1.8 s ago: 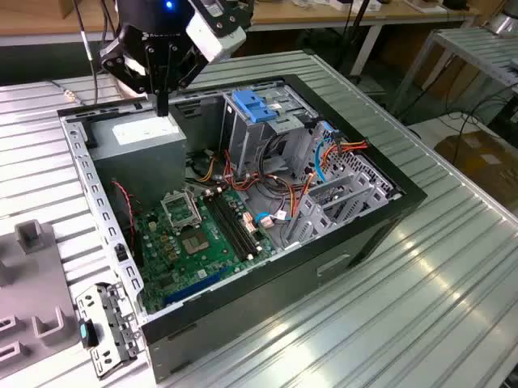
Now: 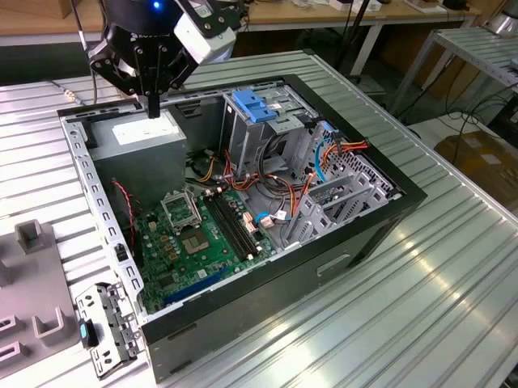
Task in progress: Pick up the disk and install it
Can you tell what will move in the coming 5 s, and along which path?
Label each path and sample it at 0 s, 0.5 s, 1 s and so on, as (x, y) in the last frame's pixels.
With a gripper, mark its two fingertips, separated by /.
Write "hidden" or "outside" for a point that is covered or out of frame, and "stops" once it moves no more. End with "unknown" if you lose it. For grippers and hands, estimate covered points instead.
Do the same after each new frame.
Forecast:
gripper: (155, 117)/(155, 117) (153, 117)/(152, 117) (150, 118)/(150, 118) (147, 118)/(147, 118) (144, 119)/(143, 119) (141, 119)/(141, 120) (139, 120)/(138, 120) (137, 120)/(136, 120) (134, 121)/(134, 121) (130, 122)/(129, 122) (127, 122)/(126, 123)

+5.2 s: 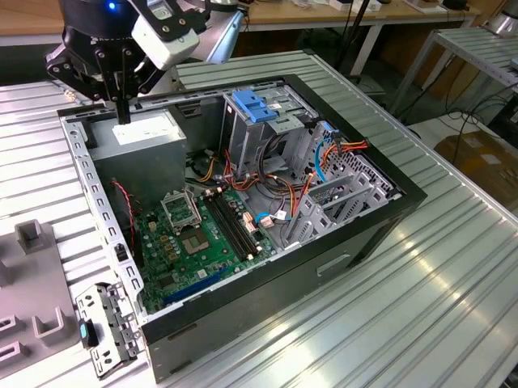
gripper: (126, 123)/(125, 123) (123, 123)/(122, 123) (119, 123)/(119, 123) (115, 123)/(115, 123) (112, 124)/(111, 124) (108, 124)/(107, 124) (105, 124)/(104, 124) (100, 125)/(100, 125) (95, 125)/(95, 125) (91, 125)/(91, 125) (85, 126)/(84, 126)

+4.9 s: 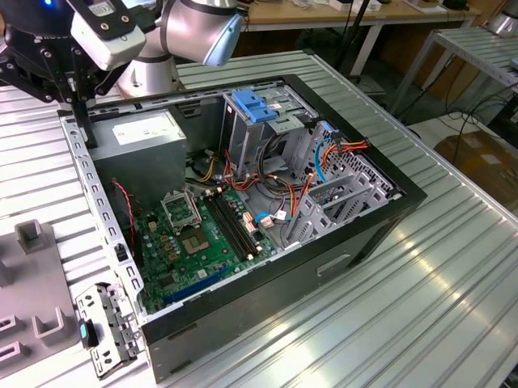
gripper: (86, 125)/(85, 126) (81, 126)/(81, 126) (75, 126)/(74, 126) (70, 126)/(70, 126) (65, 127)/(64, 127) (57, 127)/(57, 127) (44, 127)/(44, 127) (32, 127)/(32, 127) (23, 127)/(22, 127) (13, 128)/(12, 128) (0, 130)/outside

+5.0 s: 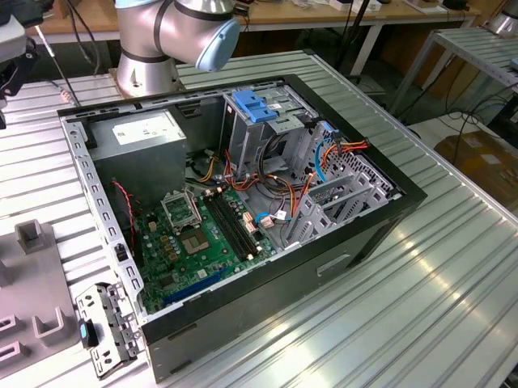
gripper: (0, 130)/outside outside outside outside outside outside outside outside outside outside outside

